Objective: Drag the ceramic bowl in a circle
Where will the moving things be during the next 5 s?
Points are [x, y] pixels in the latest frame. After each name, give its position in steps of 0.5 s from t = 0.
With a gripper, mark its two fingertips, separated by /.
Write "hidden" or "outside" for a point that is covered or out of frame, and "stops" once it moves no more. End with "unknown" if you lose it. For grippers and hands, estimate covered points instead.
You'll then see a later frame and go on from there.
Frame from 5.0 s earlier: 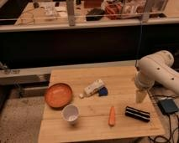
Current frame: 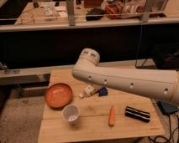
robot's right gripper: [96, 89]/[80, 76] [91, 89]/[74, 76] [87, 88]/[71, 77] [84, 88]/[69, 77] [82, 88]/[66, 77] [79, 87]/[64, 76] [77, 87]/[62, 77] [72, 86]/[64, 80] [67, 85]/[66, 84] stops

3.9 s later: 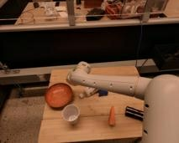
robot's right gripper: [68, 85]/[66, 83] [67, 85]/[65, 85] [67, 85]/[66, 85] [69, 85]/[67, 84] [73, 85]/[72, 84] [75, 85]/[74, 84] [78, 85]/[75, 83] [80, 87]/[70, 82] [80, 87]/[65, 85] [80, 89]/[64, 90] [78, 90]/[64, 93]

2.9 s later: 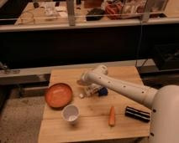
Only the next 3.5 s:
orange ceramic bowl: [59, 96] [59, 96] [59, 96] [59, 96] [59, 96] [60, 95] [65, 93] [68, 92]
robot's right gripper: [78, 85]/[76, 84] [80, 87]/[71, 82] [80, 87]/[66, 84] [80, 88]/[65, 89] [79, 90]/[64, 94] [75, 92]/[68, 93] [77, 91]/[76, 91] [79, 91]/[78, 91]

